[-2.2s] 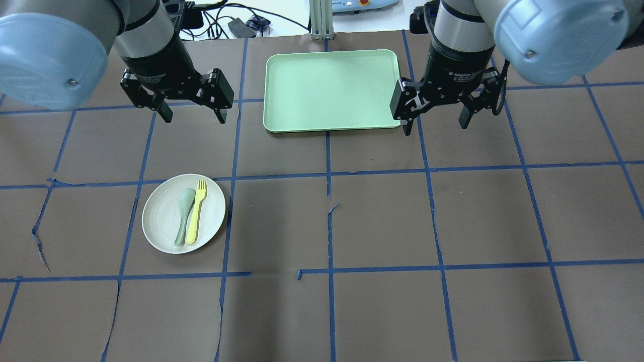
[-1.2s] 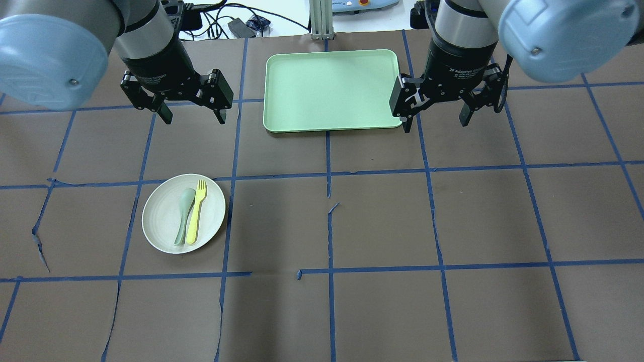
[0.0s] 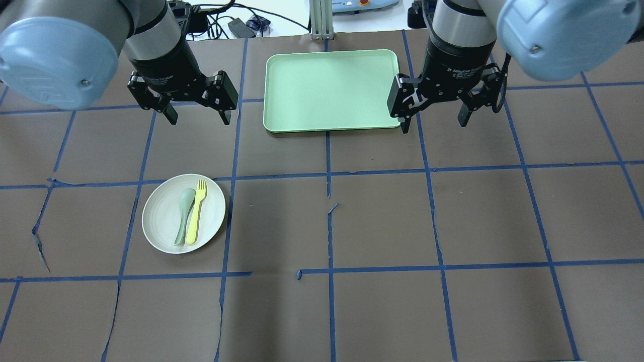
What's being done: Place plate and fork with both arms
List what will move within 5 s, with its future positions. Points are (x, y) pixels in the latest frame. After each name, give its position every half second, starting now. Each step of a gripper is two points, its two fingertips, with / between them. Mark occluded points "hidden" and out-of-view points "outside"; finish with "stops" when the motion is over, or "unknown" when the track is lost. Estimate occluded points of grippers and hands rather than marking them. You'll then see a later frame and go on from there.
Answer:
robot's left gripper: (178, 121)/(227, 121) (179, 122)/(227, 122) (171, 123)/(219, 123) (112, 128)/(160, 121) (76, 164)/(120, 154) (97, 197)/(137, 187) (112, 211)/(147, 203) (122, 220)/(154, 213) (130, 223)/(157, 219) (144, 223)/(159, 220) (146, 213)/(149, 213)
robot's right gripper: (407, 128)/(459, 123) (404, 127)/(457, 122) (402, 130)/(454, 124) (402, 132)/(453, 126) (401, 133)/(452, 128) (401, 135)/(451, 129) stops

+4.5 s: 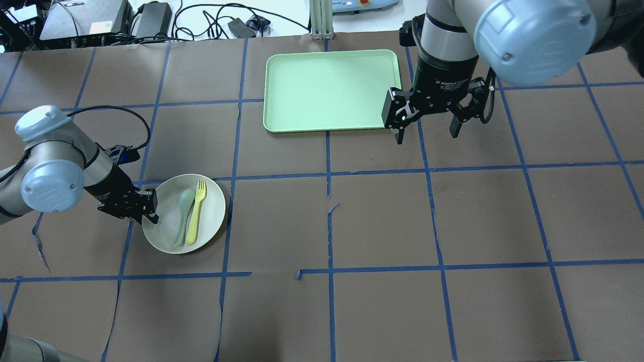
white round plate: (184, 213) (182, 205) (185, 191) (195, 171) (231, 140) (269, 113) (295, 96) (321, 79) (332, 81) (332, 88) (330, 89)
yellow plastic fork: (196, 212) (194, 204) (197, 191) (208, 171) (242, 140) (279, 112) (303, 95) (328, 78) (339, 81) (339, 88) (338, 90)
pale green spoon: (184, 215) (182, 207) (185, 194) (196, 174) (231, 145) (268, 119) (293, 102) (318, 86) (329, 89) (329, 96) (328, 96)
robot's left gripper: (144, 223)/(159, 220) (146, 213)/(149, 213) (143, 200)/(145, 200) (154, 185)/(155, 185) (190, 150)/(192, 149) (236, 121)/(237, 120) (265, 95)/(267, 95) (287, 89)/(288, 88) (300, 93)/(301, 92) (297, 97)/(298, 97) (288, 95)/(302, 90)

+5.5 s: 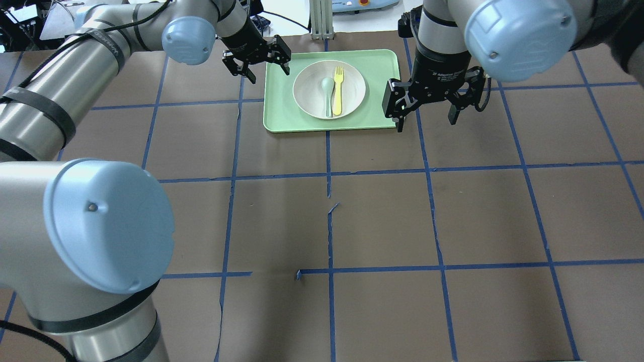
robot's left gripper: (254, 82)/(285, 74) (179, 96)/(215, 95) (137, 105)/(176, 104) (141, 119)/(179, 118) (143, 129)/(182, 127) (143, 132)/(182, 130) (144, 136)/(182, 135) stops
robot's right gripper: (400, 127)/(448, 121) (377, 106)/(419, 105) (355, 94)/(392, 96) (343, 89)/(373, 91) (340, 81)/(360, 84) (337, 80)/(356, 85) (336, 87)/(352, 91) (331, 92)/(348, 97) (335, 93)/(352, 97) (335, 96)/(351, 100) (336, 99)/(350, 102)

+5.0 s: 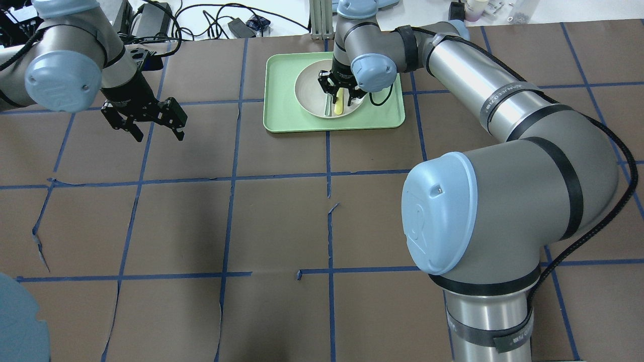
yellow plastic fork: (340, 89) (343, 89) (344, 74) (370, 77) (374, 81) (378, 86) stops
robot's left gripper: (143, 140)/(181, 138) (143, 142)/(181, 140) (143, 142)/(181, 140) (143, 140)/(181, 139) (146, 145)/(184, 143) (145, 145)/(183, 144) (143, 145)/(181, 144) (127, 135)/(169, 134) (101, 130)/(147, 131) (113, 131)/(160, 128) (149, 123)/(196, 120)
robot's right gripper: (337, 99)/(349, 101) (339, 99)/(346, 100) (338, 83)/(345, 85) (368, 89)/(375, 90) (384, 103)/(392, 102) (382, 99)/(389, 99) (377, 94)/(394, 93) (386, 90)/(421, 86) (423, 93)/(467, 86) (425, 100)/(475, 93) (415, 113)/(464, 107)

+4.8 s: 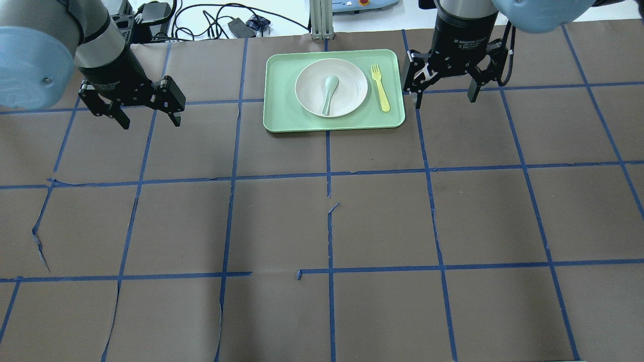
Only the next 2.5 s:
robot's left gripper: (132, 126)/(179, 123) (164, 124)/(210, 120) (170, 122)/(215, 117) (169, 126)/(214, 122) stops

